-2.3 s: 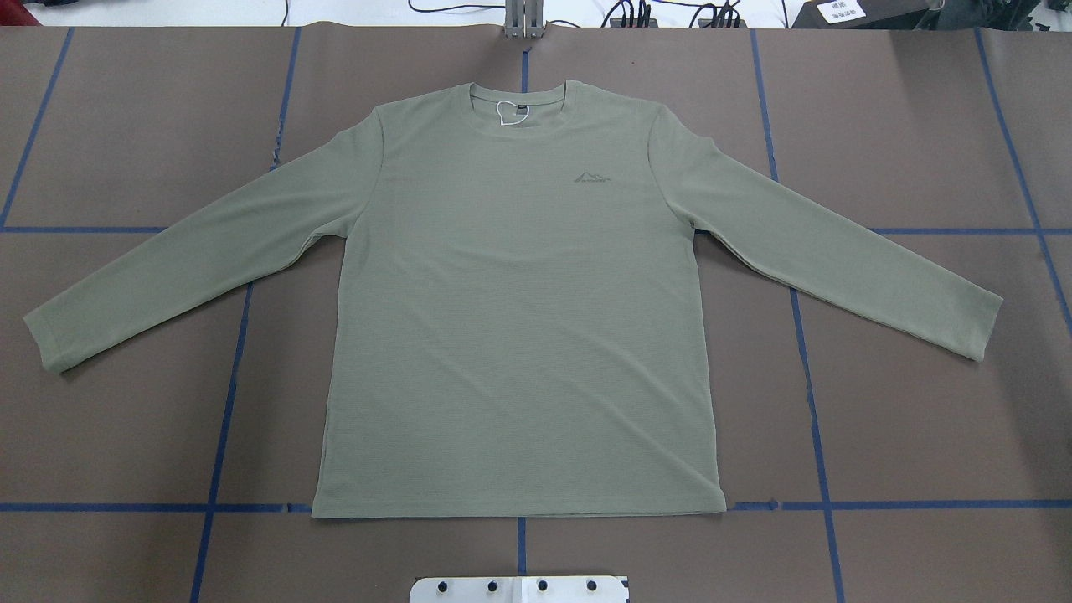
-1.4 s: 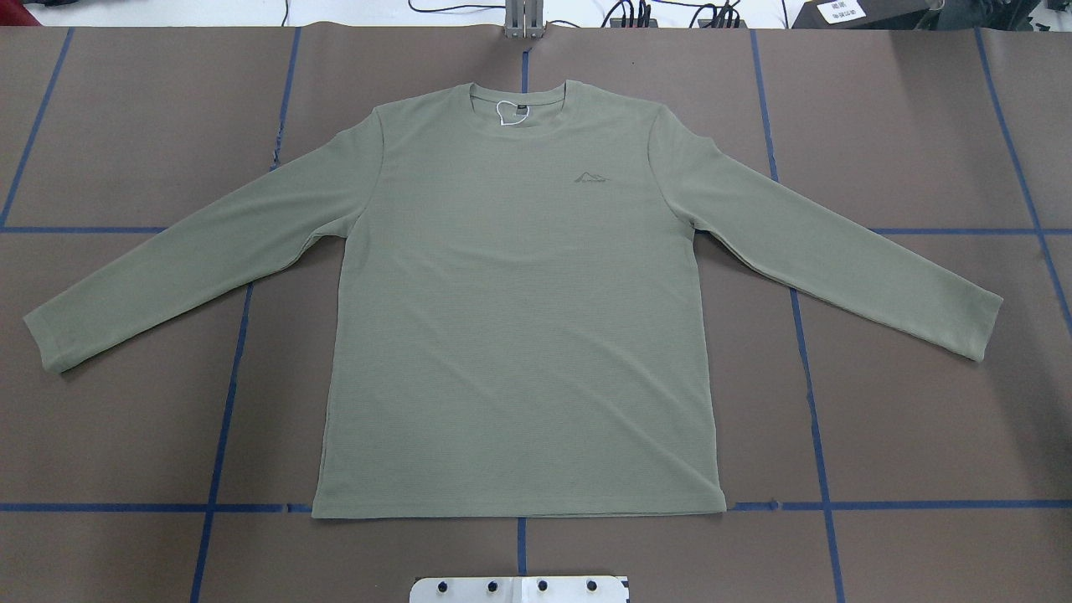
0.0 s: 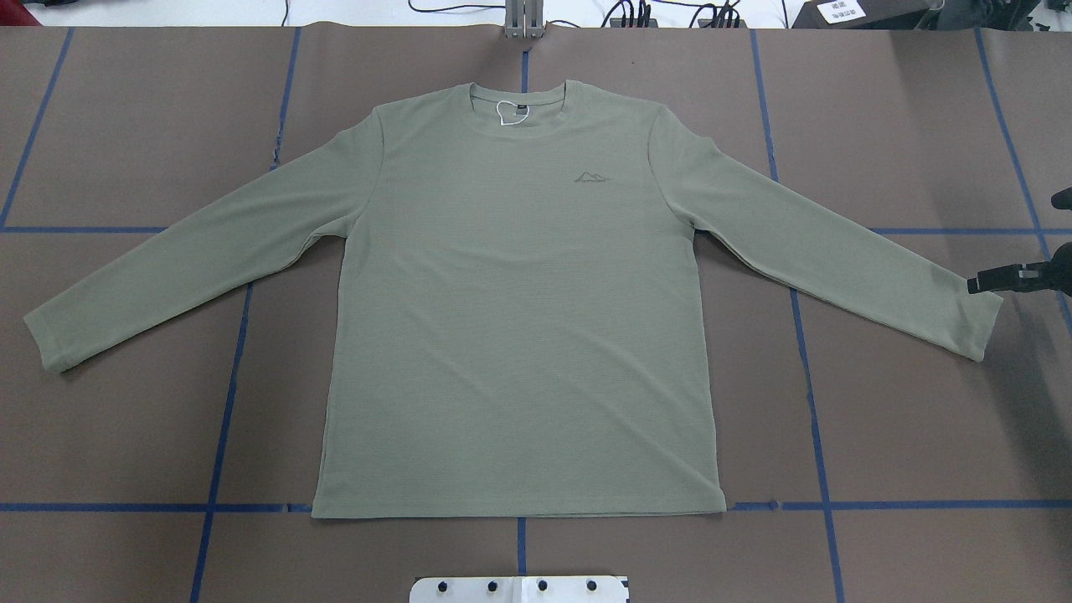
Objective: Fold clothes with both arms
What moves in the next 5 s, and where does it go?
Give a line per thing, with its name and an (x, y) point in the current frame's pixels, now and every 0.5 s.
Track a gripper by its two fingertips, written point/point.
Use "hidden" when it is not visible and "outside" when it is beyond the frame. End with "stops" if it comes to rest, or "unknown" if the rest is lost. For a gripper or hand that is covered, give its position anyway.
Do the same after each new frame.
green long-sleeve shirt: (516, 298) (516, 298) (516, 298) (516, 298) (516, 297) (516, 297) (507, 297) (496, 298) (484, 298) stops
robot's right gripper: (969, 287)/(1018, 286) (969, 295)/(1015, 294) (968, 294)/(998, 294) (975, 293)/(984, 293) (975, 288)/(976, 288) (960, 260)/(961, 260) (915, 178)/(916, 179) (806, 73)/(808, 73) (573, 41)/(574, 41) (437, 96)/(438, 96) (404, 125)/(407, 125)

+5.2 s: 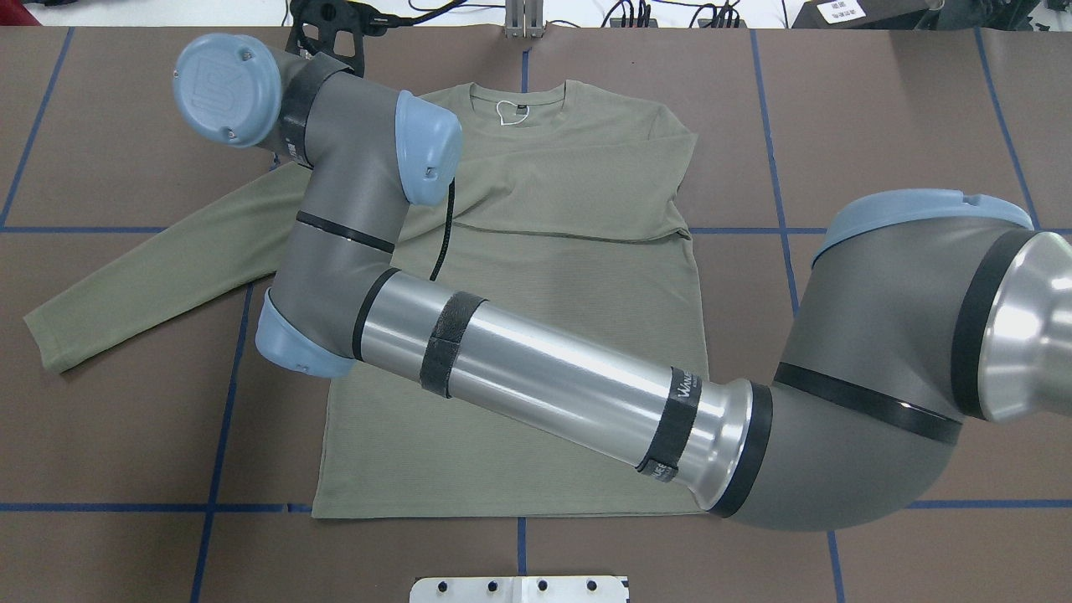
robot's left gripper: outside outside outside outside outside outside outside/(25, 318) (6, 312)/(43, 314) (9, 316)/(45, 318) (14, 319)/(47, 321) (19, 321)/(46, 322)
robot's right gripper: (384, 118)/(393, 120) (358, 103)/(404, 113) (420, 78)/(488, 91) (622, 64)/(692, 60) (811, 81)/(874, 67) (836, 85)/(898, 72) (842, 92)/(903, 79) (846, 97)/(907, 84) (848, 99)/(909, 86) stops

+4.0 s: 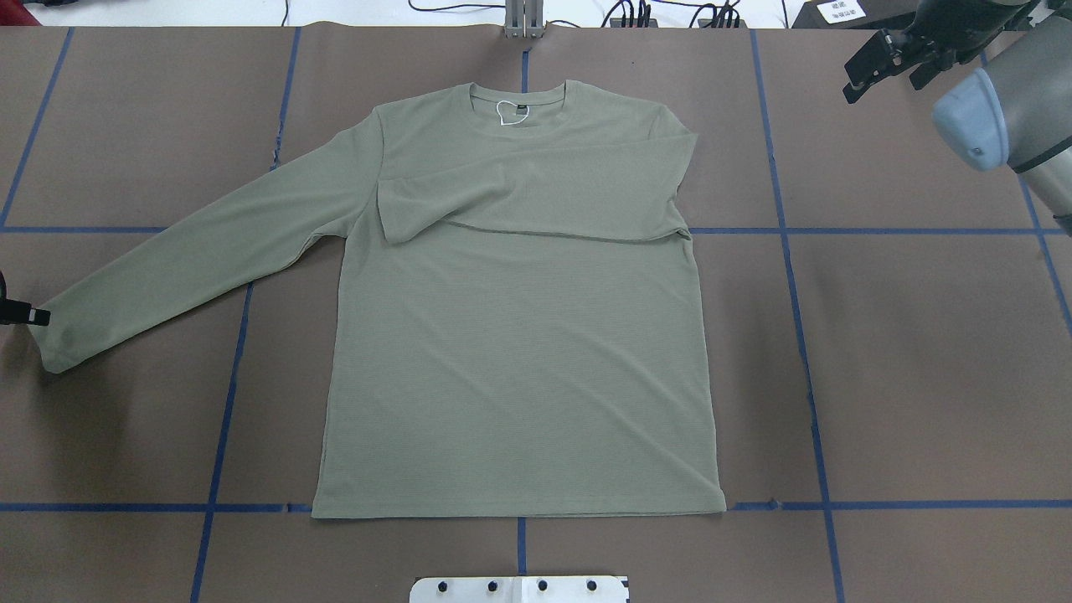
green long-sleeve shirt: (477, 301) (477, 301) (477, 301) (477, 301) (477, 301) (481, 300) (494, 300) (508, 300) (512, 302) stops
robot's left gripper: (9, 316)/(45, 318) (14, 319)/(47, 321) (19, 321)/(46, 322) (24, 322)/(43, 323) (41, 317)/(42, 317) (85, 290)/(85, 290) (178, 198)/(179, 198) (316, 132)/(317, 132) (501, 97)/(502, 97) (598, 134)/(599, 133) (624, 156)/(629, 153)
robot's right gripper: (848, 99)/(909, 86) (850, 101)/(911, 88) (852, 103)/(913, 90) (853, 104)/(914, 91) (853, 104)/(914, 92) (877, 114)/(939, 101) (996, 129)/(1060, 112) (1051, 148)/outside (1054, 152)/outside stops

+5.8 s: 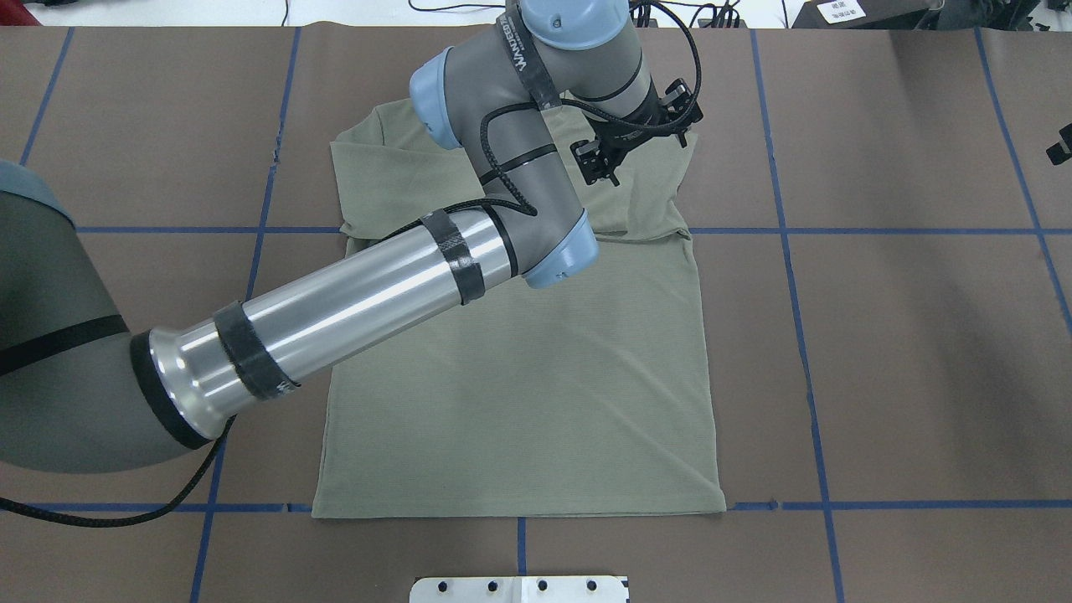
robot's left gripper: (617, 179)/(677, 145) (542, 215)/(607, 189) (442, 258)/(507, 241) (350, 324)/(413, 313) (309, 433)/(362, 419) (304, 481)/(348, 468) (307, 506)/(345, 496) (310, 510)/(342, 502) (323, 508)/(331, 505) (330, 506)/(331, 505) (342, 505)/(344, 504)
robot's right gripper: (1052, 158)/outside (1004, 171)/(1067, 162) (869, 240)/(936, 241) (803, 355)/(862, 366) (792, 411)/(851, 427) (784, 422)/(843, 437) (783, 425)/(842, 439) (783, 425)/(842, 440) (782, 427)/(841, 442) (779, 431)/(838, 447) (752, 429)/(807, 454)

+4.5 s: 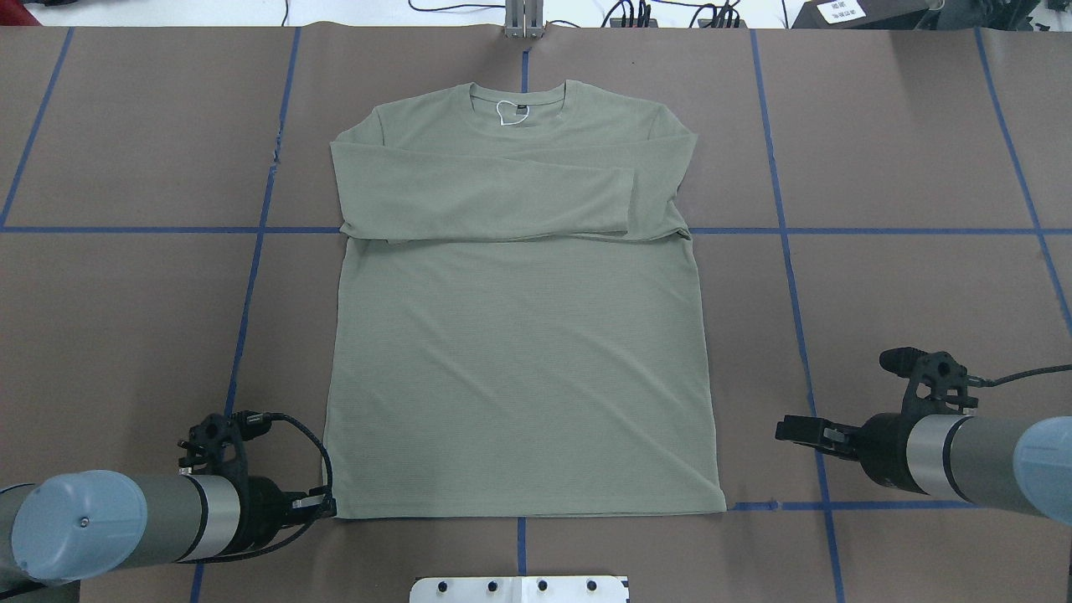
green long-sleeve shirt: (519, 305) (521, 305) (521, 305) (521, 305) (521, 305) (521, 305) (523, 314) (527, 357) (521, 312) (521, 267) (520, 256)
robot's left gripper: (331, 506)/(332, 505) (344, 505)/(346, 504) (349, 501)/(351, 501) (348, 499)/(350, 499) (349, 497)/(351, 496) (348, 496)/(350, 495) (343, 501)/(345, 500) (316, 552)/(319, 551) (375, 429)/(377, 429) (356, 258)/(359, 258) (347, 179)/(349, 179)
robot's right gripper: (778, 431)/(837, 448) (748, 429)/(802, 454) (685, 460)/(738, 480) (674, 472)/(723, 489) (681, 477)/(728, 492) (696, 494)/(704, 497) (709, 505)/(712, 506) (743, 503)/(747, 504) (713, 387)/(717, 387) (689, 239)/(692, 240) (662, 179)/(665, 180)

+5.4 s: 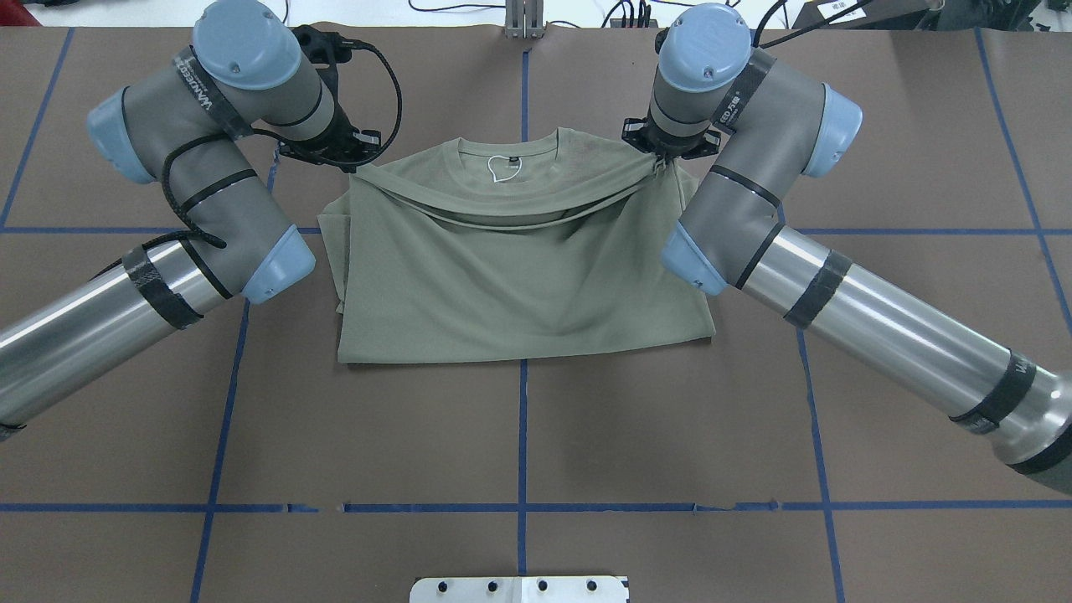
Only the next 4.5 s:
green long-sleeve shirt: (519, 251) (519, 247) (519, 246) (519, 246) (519, 246) (519, 246) (519, 246) (519, 246) (508, 245) (464, 243)
robot's left gripper: (349, 166)/(351, 166) (342, 172)/(344, 172) (342, 173)/(344, 174) (330, 174)/(361, 175) (311, 254)/(370, 254) (333, 333)/(384, 329) (341, 340)/(382, 336) (359, 338)/(363, 338) (333, 327)/(334, 327) (254, 240)/(255, 240)
robot's right gripper: (660, 158)/(663, 159) (673, 145)/(676, 145) (668, 151)/(671, 151) (654, 150)/(685, 154) (660, 151)/(719, 155) stops

